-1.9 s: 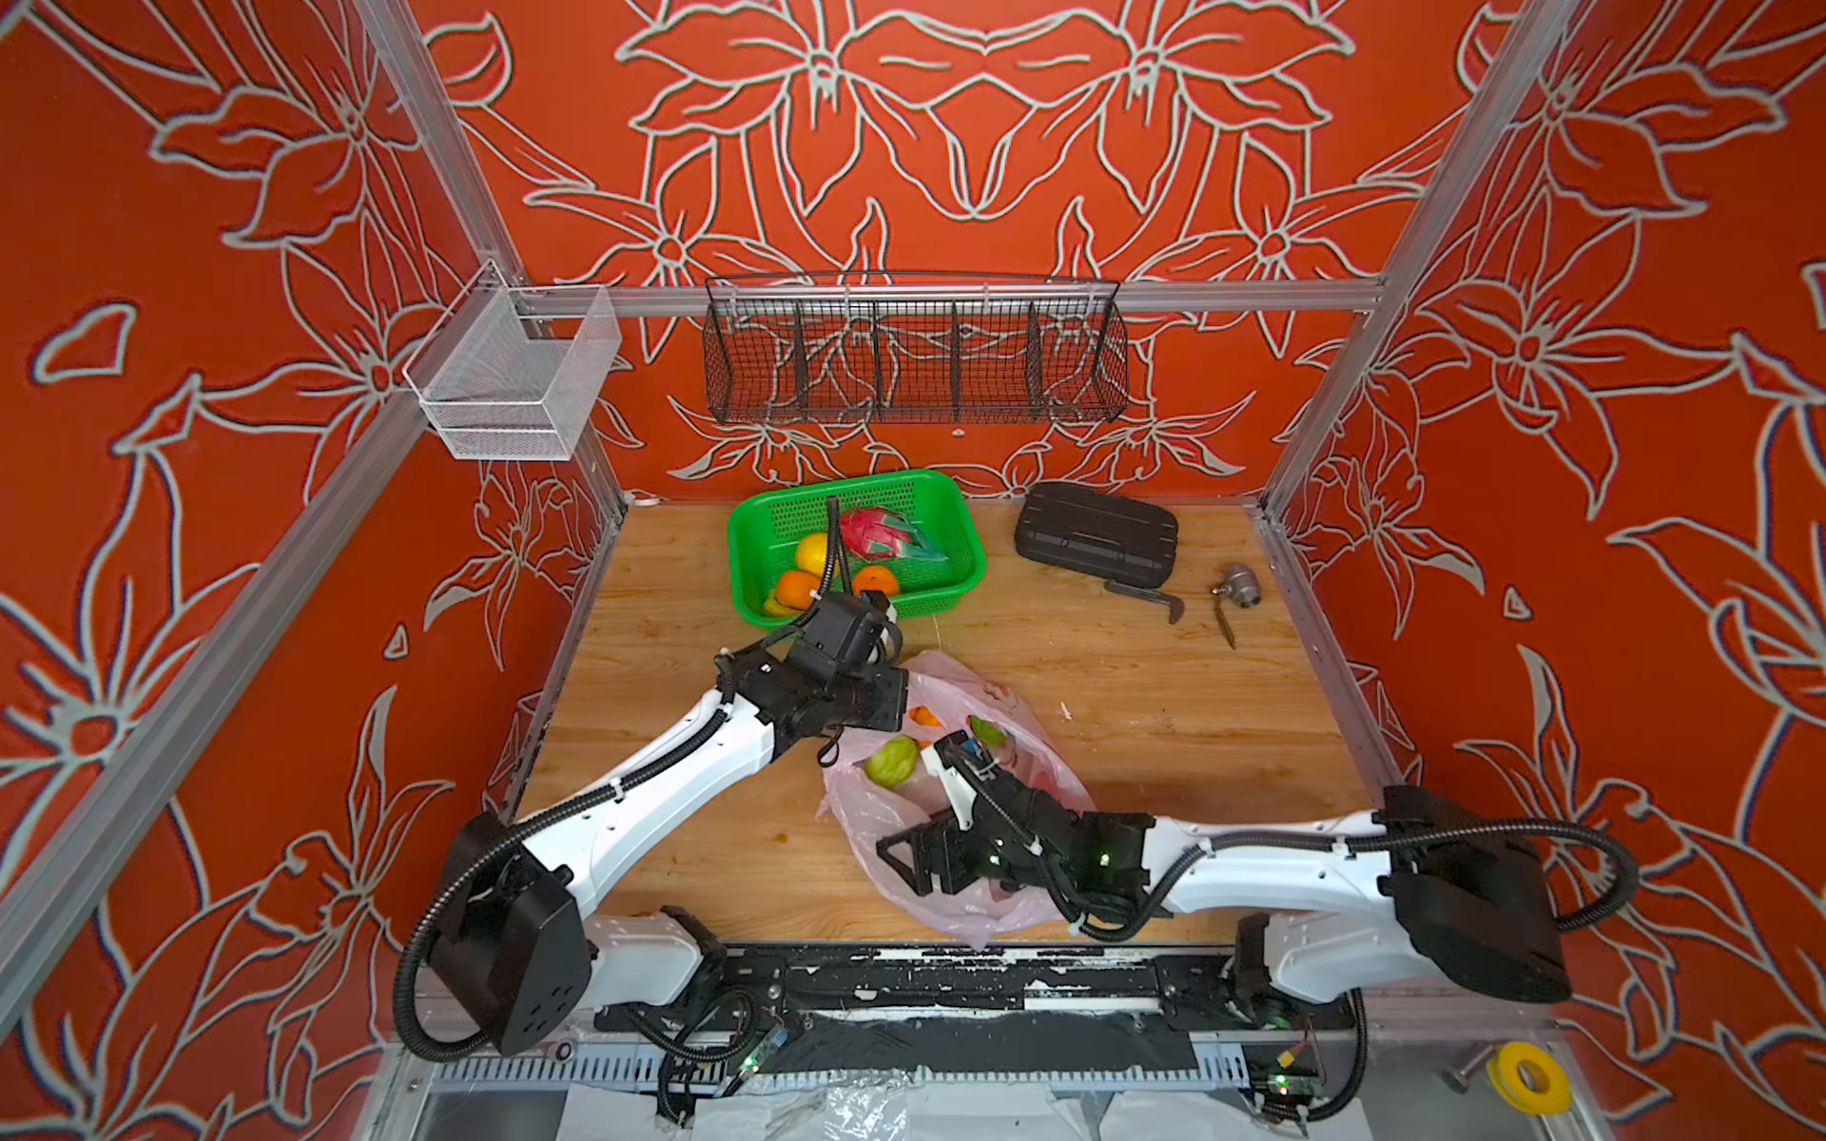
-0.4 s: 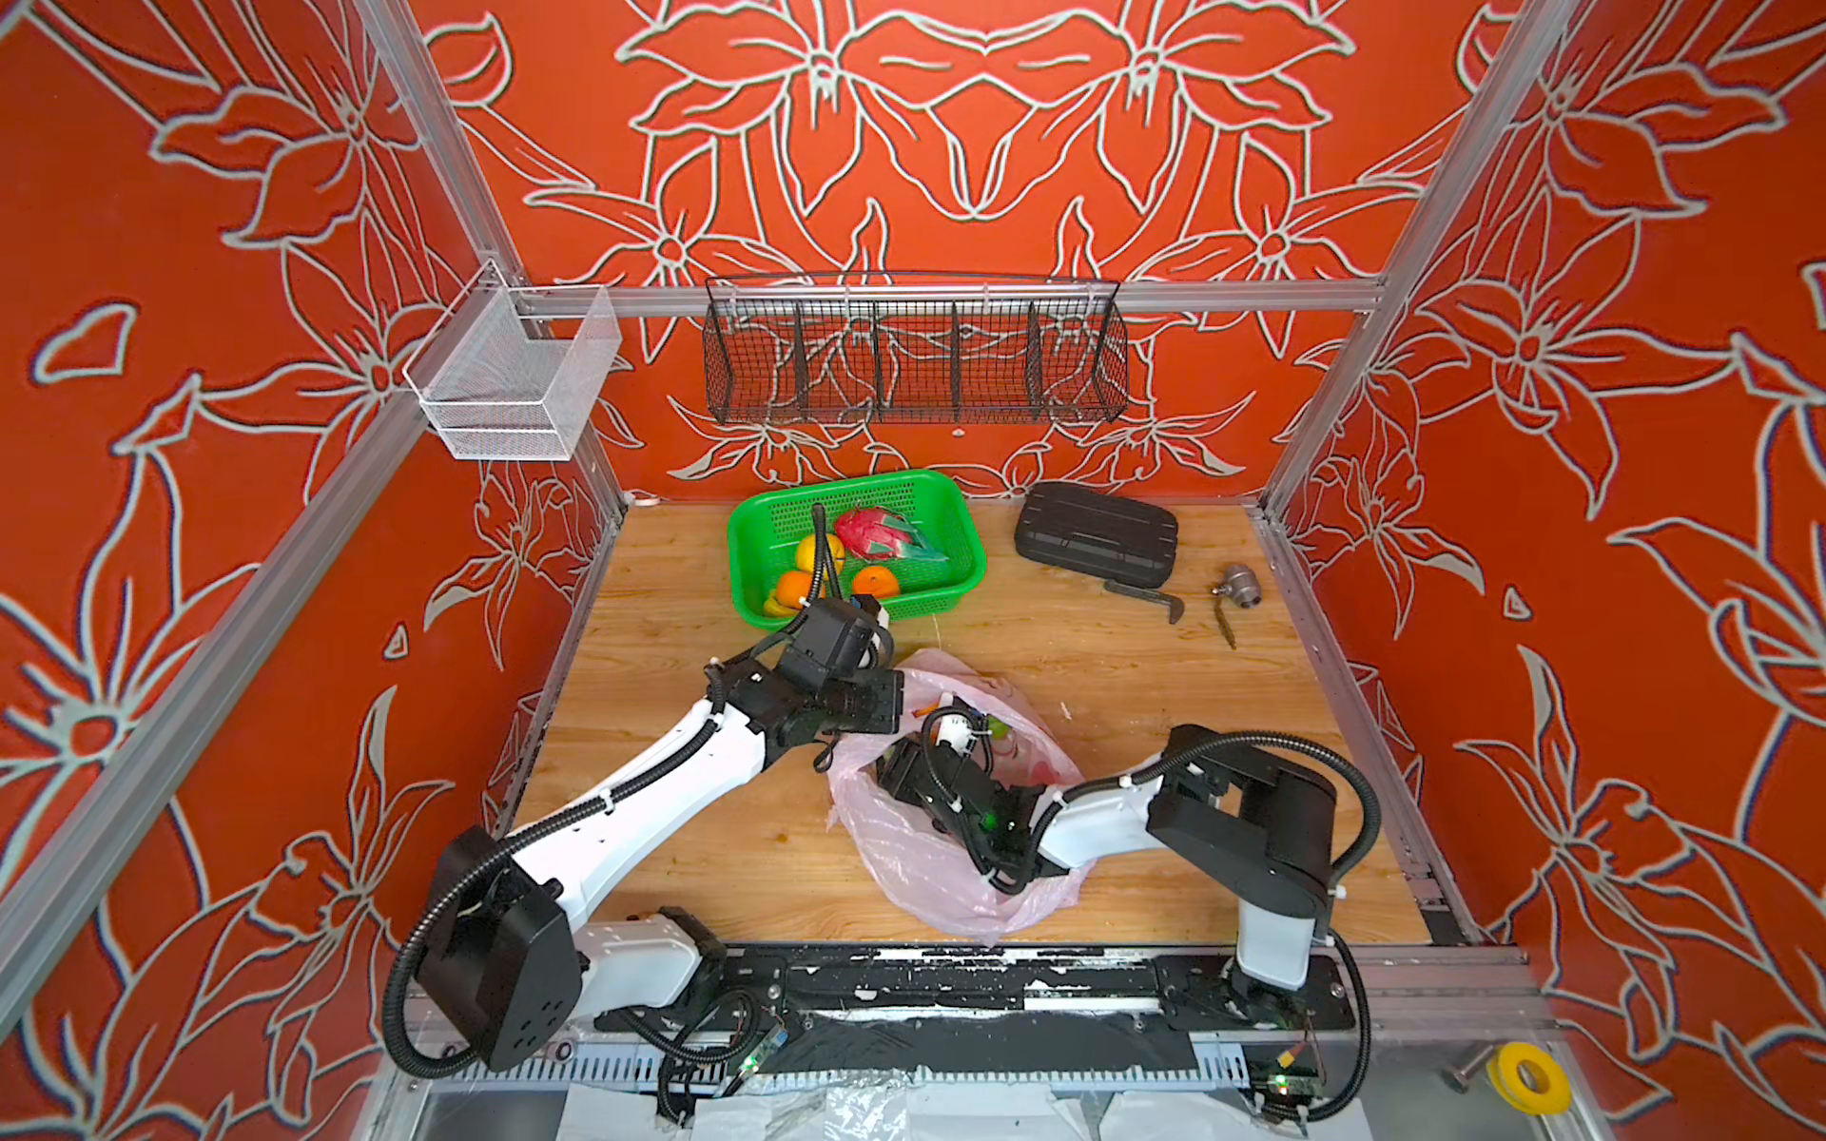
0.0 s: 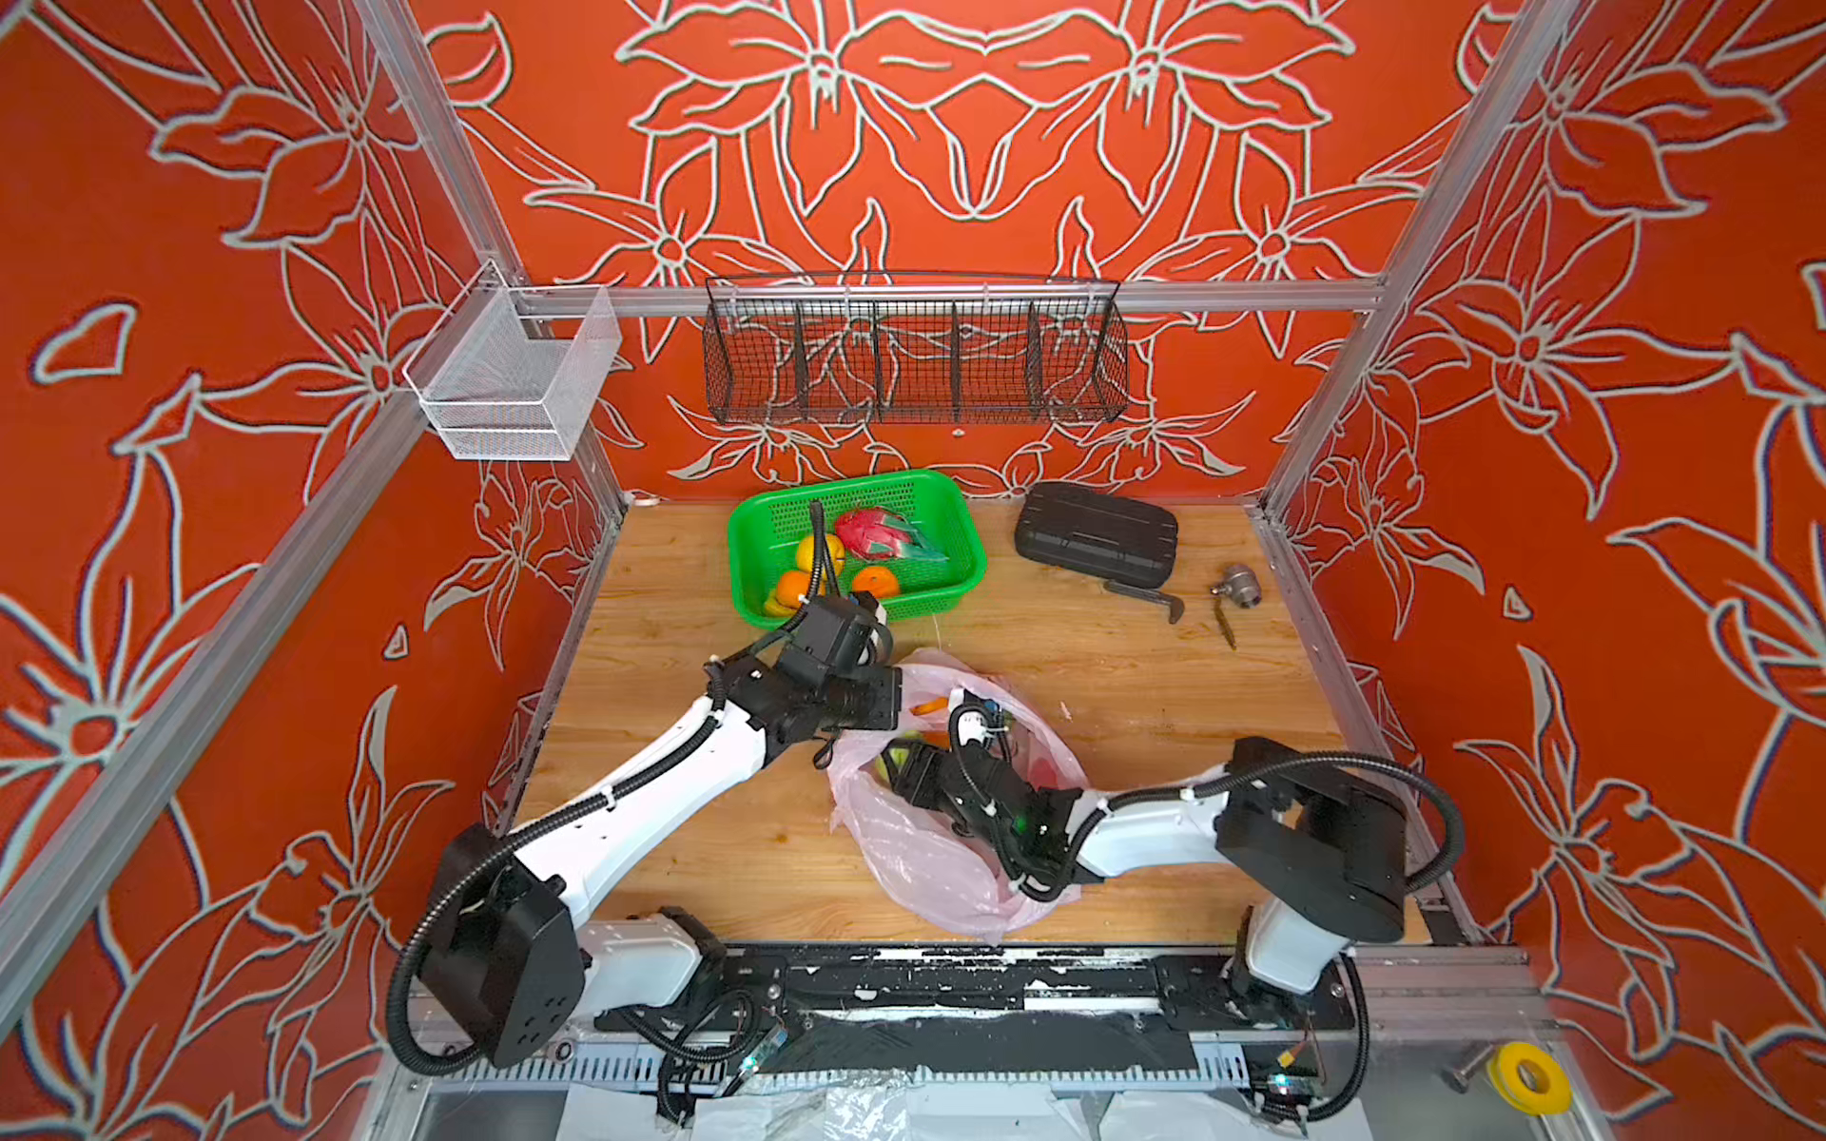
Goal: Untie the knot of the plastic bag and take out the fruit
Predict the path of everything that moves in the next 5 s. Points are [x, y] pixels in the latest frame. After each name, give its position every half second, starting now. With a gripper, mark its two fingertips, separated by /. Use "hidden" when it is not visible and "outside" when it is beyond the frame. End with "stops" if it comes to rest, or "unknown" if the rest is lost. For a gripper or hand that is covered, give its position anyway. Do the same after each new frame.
yellow-green pear: [904, 762] [922, 776] [950, 721] [1006, 637] [1009, 624] [1004, 631] [1000, 634] [955, 569] hidden hidden hidden
left gripper: [896, 713]/[890, 722] [899, 705]/[893, 716] [918, 667]/[903, 706] [960, 675]/[916, 725] [993, 672]/[928, 714] [1012, 634]/[974, 691] [1021, 606]/[1007, 674] [964, 545]/[975, 598] [917, 540]/[917, 576] [876, 551]/[854, 571] [872, 572]/[837, 589]
right gripper: [893, 742]/[893, 790] [916, 776]/[933, 822] [942, 724]/[971, 781] [1002, 633]/[1038, 691] [1011, 613]/[1057, 668] [1007, 617]/[1050, 666] [1002, 617]/[1046, 667] [1038, 625]/[1090, 690] [1048, 637]/[1101, 704] [1050, 648]/[1101, 714] [1057, 653]/[1106, 723]

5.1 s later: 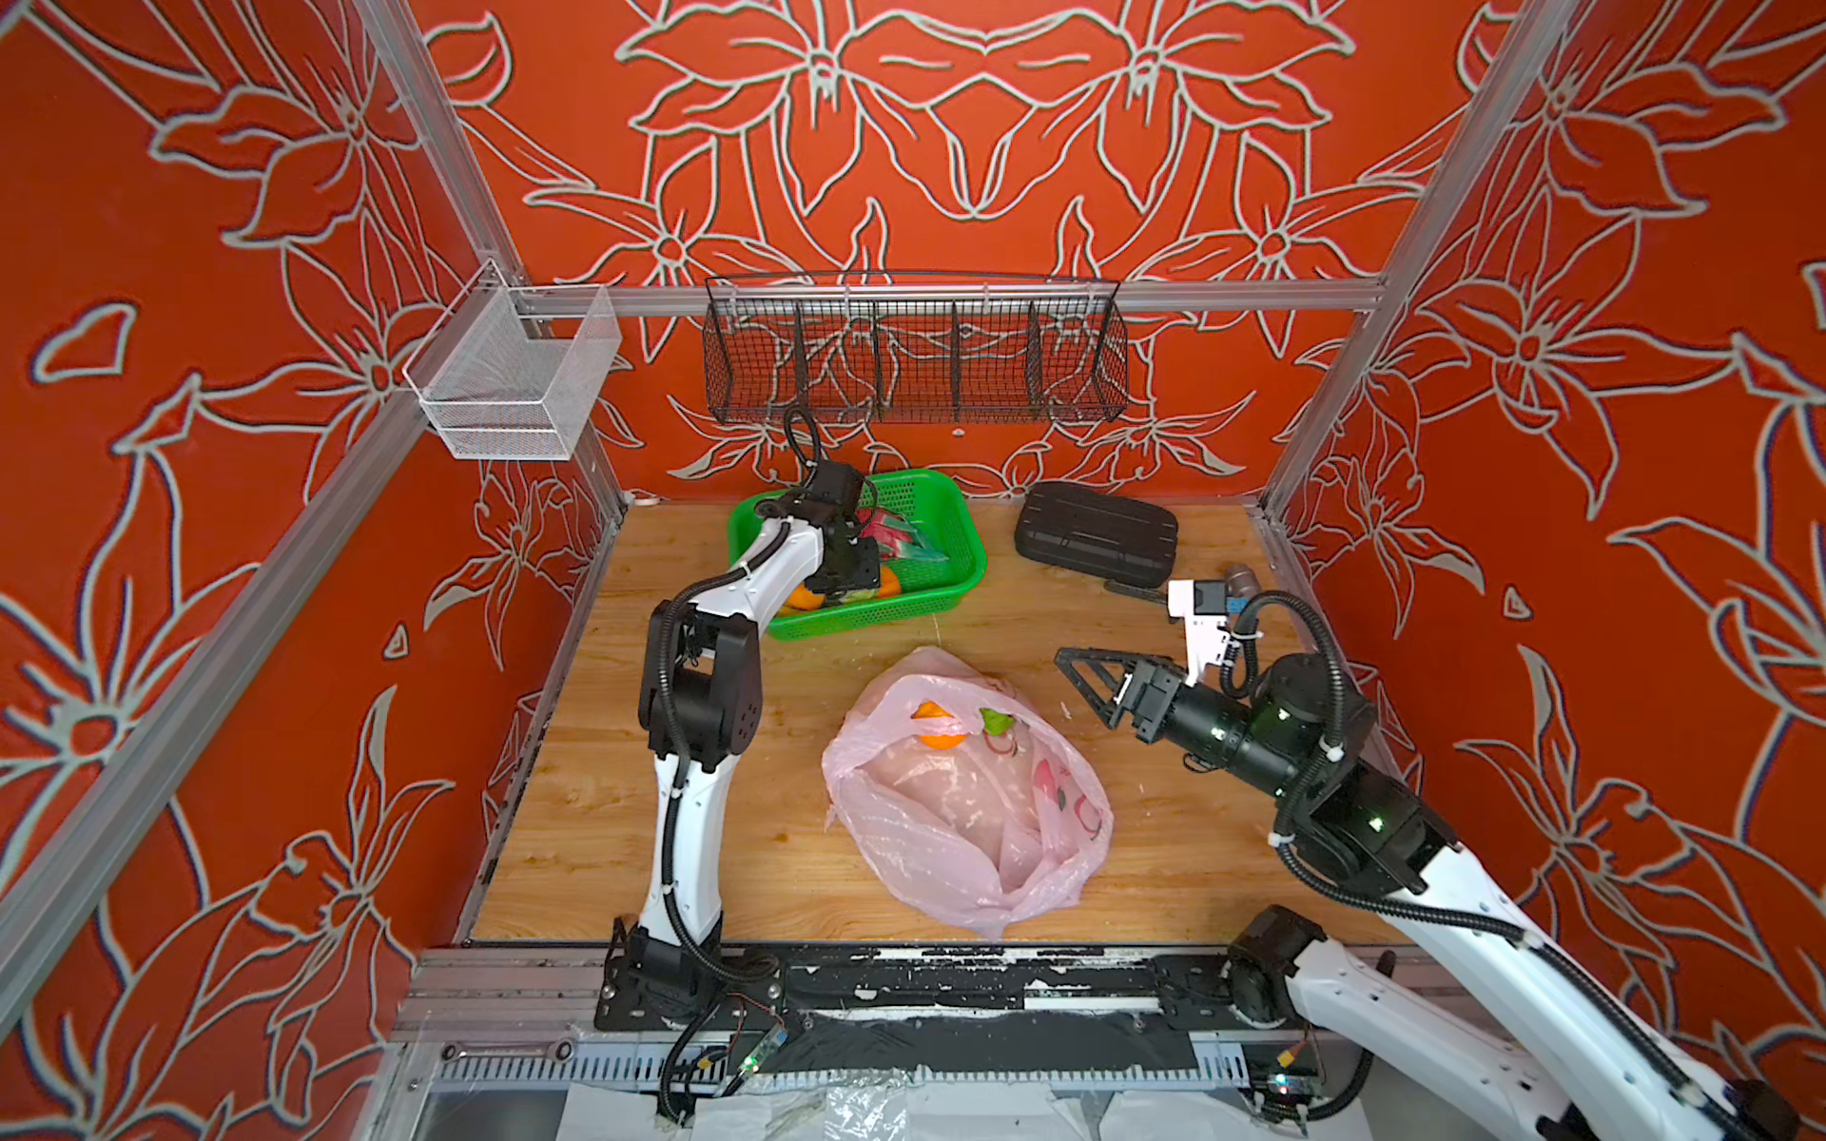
round green fruit: [999, 727] [999, 727] [999, 727] [999, 727] [999, 725] hidden hidden [999, 701] stops
left gripper: [873, 576]/[836, 593] [876, 588]/[833, 599] [867, 556]/[853, 586] [956, 628]/[924, 679] [936, 708]/[910, 747] [924, 709]/[908, 731] [917, 709]/[908, 721] [921, 705]/[912, 717] [925, 700]/[916, 713] stops
right gripper: [1059, 653]/[1107, 725] [1061, 656]/[1110, 727] [1057, 658]/[1108, 727] [1021, 707]/[1078, 767] [963, 777]/[1016, 826] [943, 769]/[973, 820] [926, 755]/[939, 806] [922, 733]/[925, 781] [931, 720]/[931, 769] [943, 724]/[953, 775] [955, 728]/[974, 781]

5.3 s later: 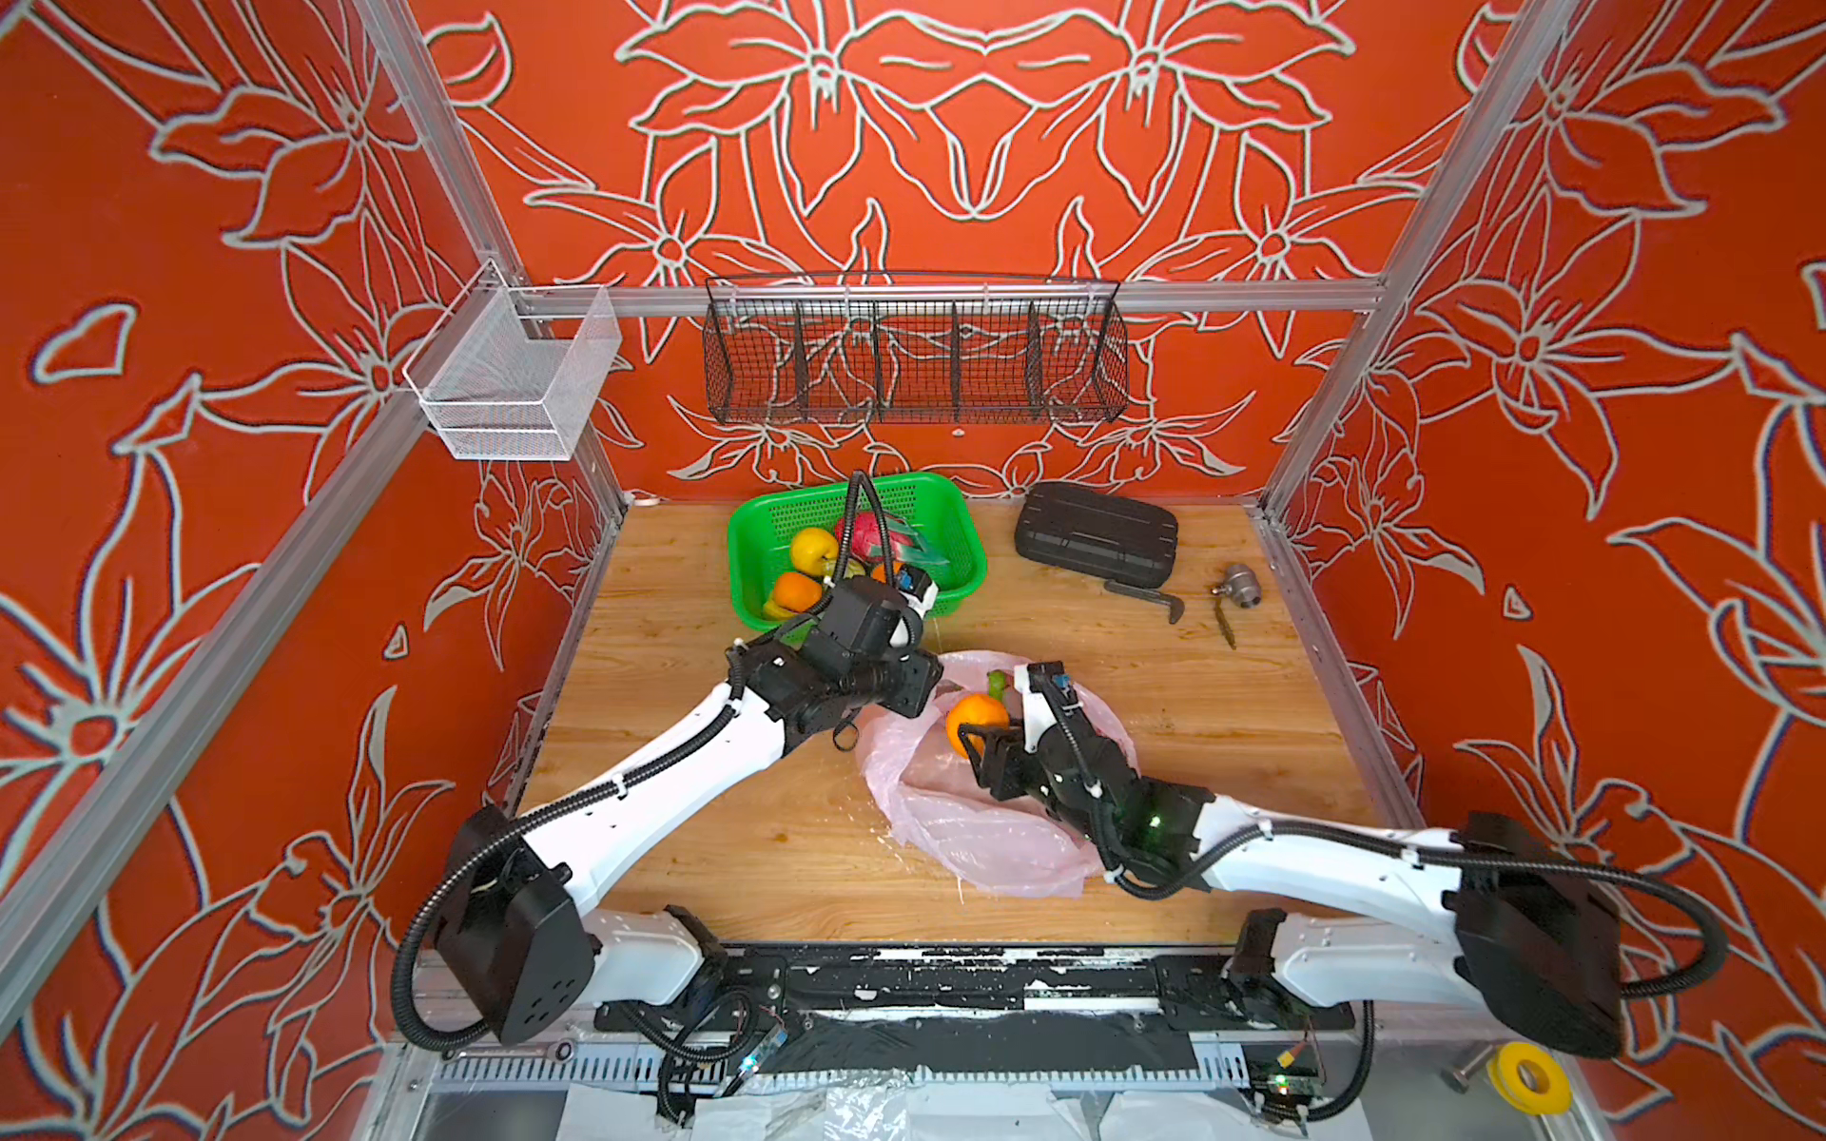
orange: [976, 725] [990, 696] [1004, 667] [1019, 639] [1021, 623] [990, 601] [907, 562] [871, 540] [877, 543] [880, 555] [884, 561]
left gripper: [933, 690]/[919, 713] [957, 667]/[955, 702] [981, 643]/[991, 690] [1004, 619]/[1027, 679] [1020, 592]/[1032, 655] [988, 572]/[1001, 630] [912, 543]/[923, 590] [880, 528]/[886, 565] [888, 533]/[884, 566] [895, 546]/[879, 578] [896, 552]/[873, 585]
right gripper: [962, 730]/[987, 784] [981, 698]/[1011, 752] [1000, 666]/[1035, 720] [1019, 633]/[1059, 687] [1025, 624]/[1064, 683] [1037, 628]/[1076, 690] [1057, 638]/[1093, 702] stops

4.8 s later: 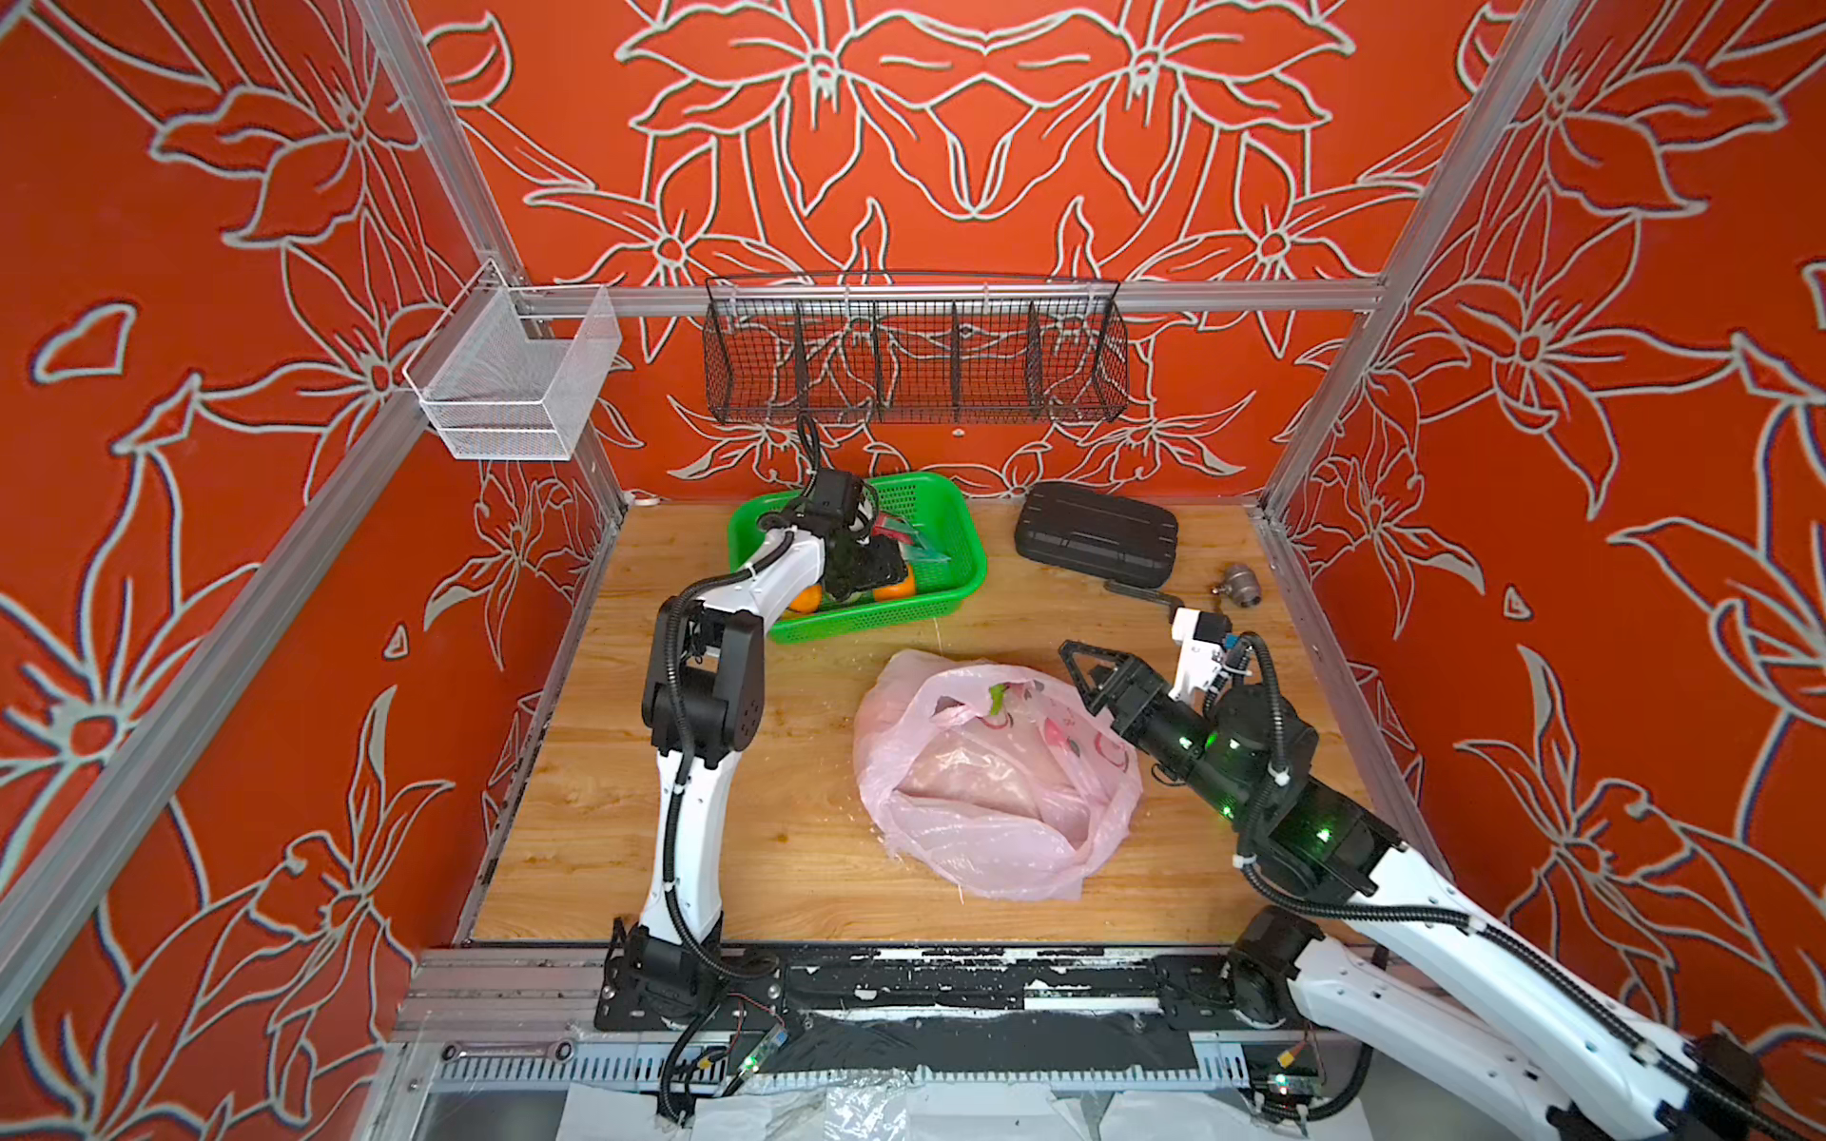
left gripper: [899, 553]/[876, 585] [898, 554]/[876, 590] [921, 574]/[904, 616] [953, 657]/[927, 702] [971, 676]/[942, 717] [973, 713]/[930, 759] [946, 711]/[928, 732] stops
right gripper: [1061, 645]/[1096, 710] [1051, 650]/[1087, 712] [1030, 663]/[1072, 723] [1010, 700]/[1056, 756] [1007, 737]/[1046, 786] [1030, 747]/[1061, 799] [1010, 743]/[1041, 790] [983, 724]/[1002, 766] [964, 696]/[967, 739] stops

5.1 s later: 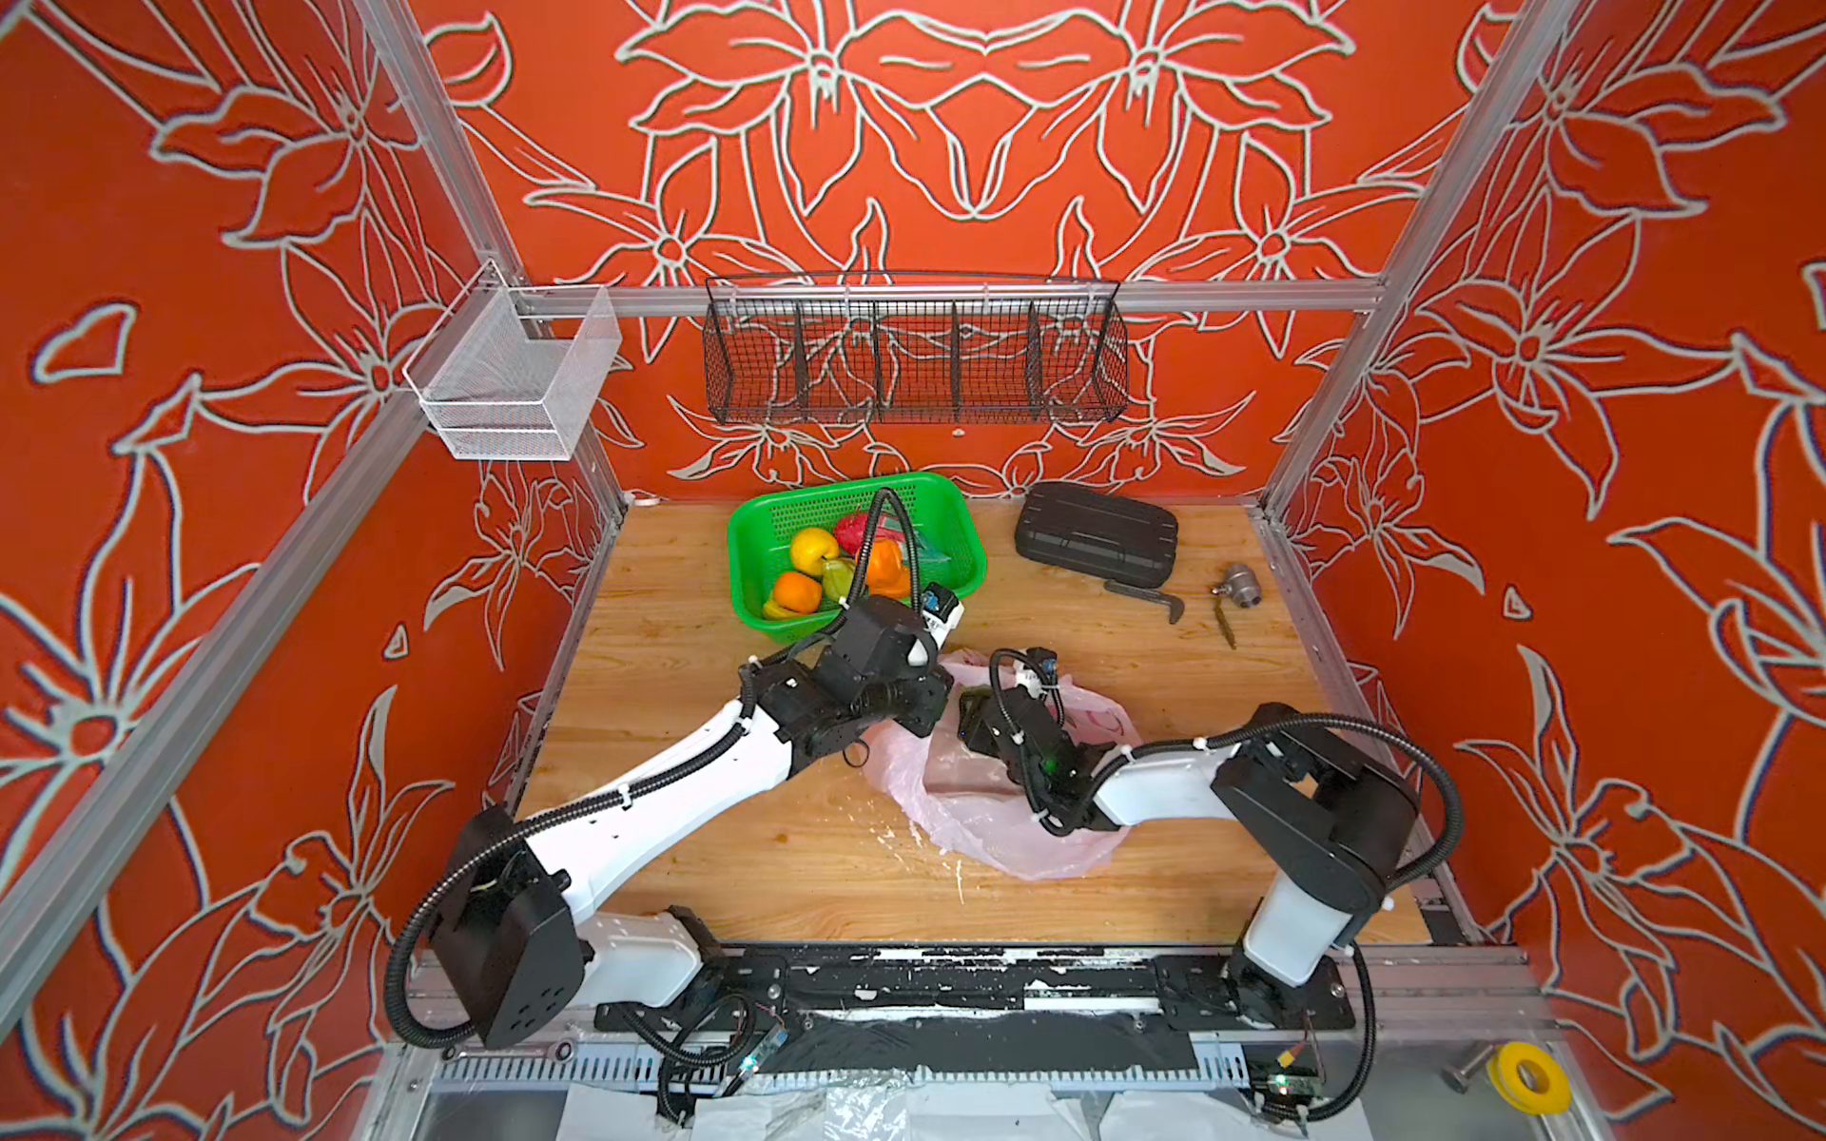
round green fruit: hidden [993, 699] [1017, 689] [1034, 665] [1024, 650] [1005, 655] [997, 654] [991, 656] [984, 653] [977, 644] [920, 586]
left gripper: [936, 722]/[924, 736] [942, 713]/[925, 735] [963, 682]/[929, 731] [988, 678]/[939, 730] [994, 665]/[967, 723] [981, 631]/[1001, 705] [985, 618]/[1005, 699] [989, 621]/[1002, 699] [990, 622]/[995, 694] [979, 616]/[987, 680] [924, 561]/[936, 610]
right gripper: [964, 696]/[967, 742] [974, 692]/[982, 739] [999, 700]/[1017, 751] [1014, 679]/[1043, 733] [1006, 664]/[1046, 714] [990, 667]/[1040, 711] [983, 663]/[1034, 706] [991, 659]/[1028, 709] [1000, 651]/[1024, 712] [1014, 646]/[1051, 707] [1027, 652]/[1077, 714]

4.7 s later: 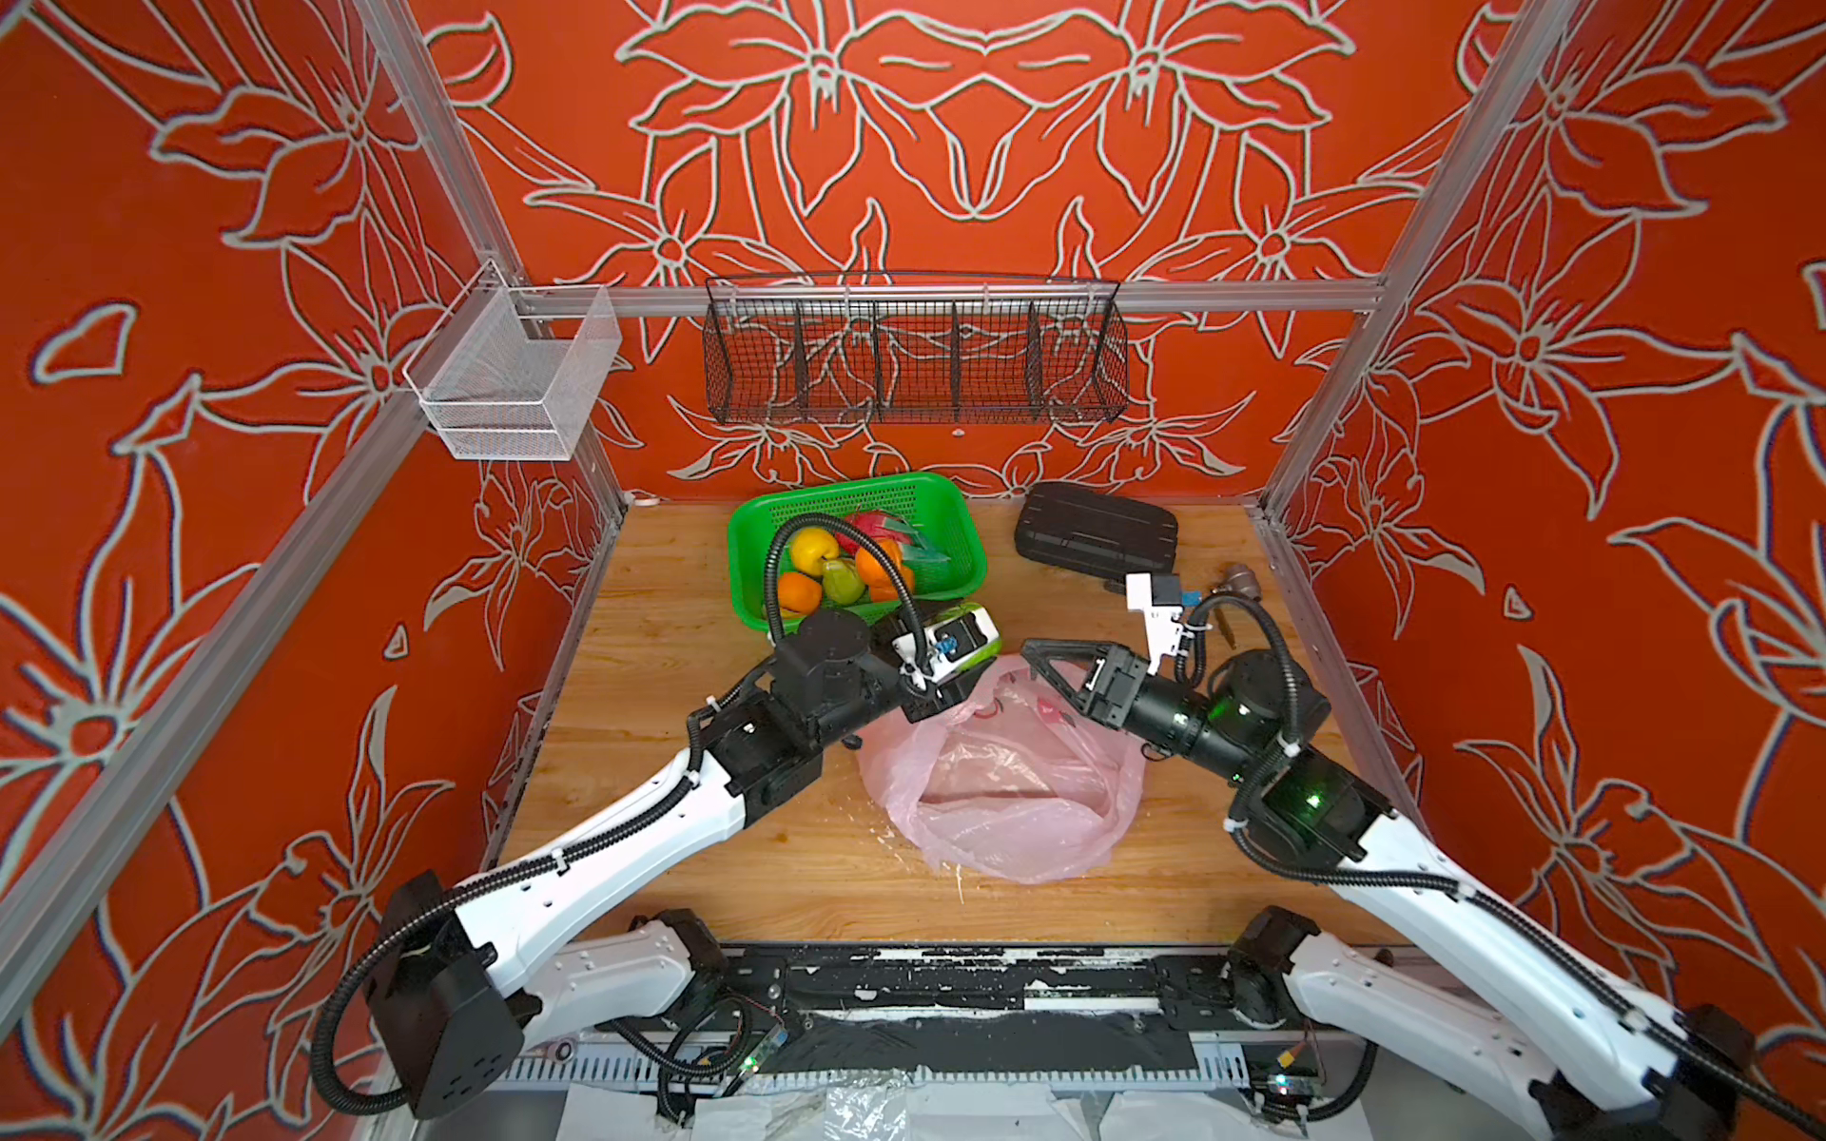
round green fruit: [973, 639] [890, 556] hidden [776, 562] [773, 568] hidden hidden hidden [773, 565] stops
left gripper: [970, 610]/[981, 670] [894, 533]/[905, 576] [829, 534]/[829, 568] [802, 548]/[770, 568] [796, 562]/[765, 582] [821, 555]/[796, 585] [847, 548]/[828, 588] [886, 569]/[869, 618] [955, 697]/[932, 741] [936, 748]/[923, 766] [922, 744]/[911, 759]
right gripper: [1021, 645]/[1076, 705] [1030, 656]/[1078, 719] [1027, 657]/[1078, 722] [1019, 665]/[1070, 727] [1019, 667]/[1067, 730] [1021, 672]/[1069, 734] [1023, 676]/[1071, 738] [1023, 688]/[1071, 748] [1017, 733]/[1059, 782] [995, 791]/[1034, 830] [952, 815]/[991, 855]

